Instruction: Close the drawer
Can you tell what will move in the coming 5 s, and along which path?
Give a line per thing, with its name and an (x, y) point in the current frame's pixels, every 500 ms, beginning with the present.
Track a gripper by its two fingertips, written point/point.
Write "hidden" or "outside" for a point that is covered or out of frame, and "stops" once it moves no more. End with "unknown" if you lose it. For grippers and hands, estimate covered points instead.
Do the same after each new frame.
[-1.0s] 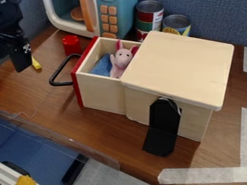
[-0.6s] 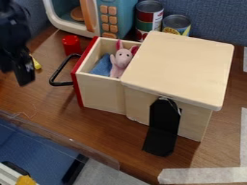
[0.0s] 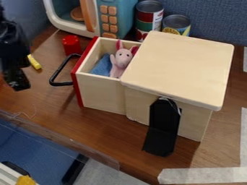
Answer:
wooden drawer with red front: (115, 76) (115, 76) (115, 76) (116, 76) (117, 76) (117, 76) (117, 76) (119, 77) (129, 78) (138, 79) (148, 80)
black robot gripper: (22, 88)/(24, 66) (19, 66)/(26, 46) (34, 72)/(42, 53) (43, 74)/(52, 56) (52, 76)/(61, 58) (59, 74)/(68, 57) (65, 70)/(73, 53) (72, 67)/(80, 50) (83, 66)/(91, 51) (94, 65)/(103, 52) (106, 64)/(114, 53)

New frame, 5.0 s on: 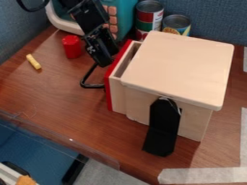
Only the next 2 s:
wooden drawer with red front: (148, 80) (154, 81) (159, 82) (162, 83) (166, 84)
black robot gripper: (106, 64)/(114, 53) (112, 68)/(120, 57) (110, 67)/(118, 55) (97, 59)/(106, 46) (84, 52)/(93, 36)

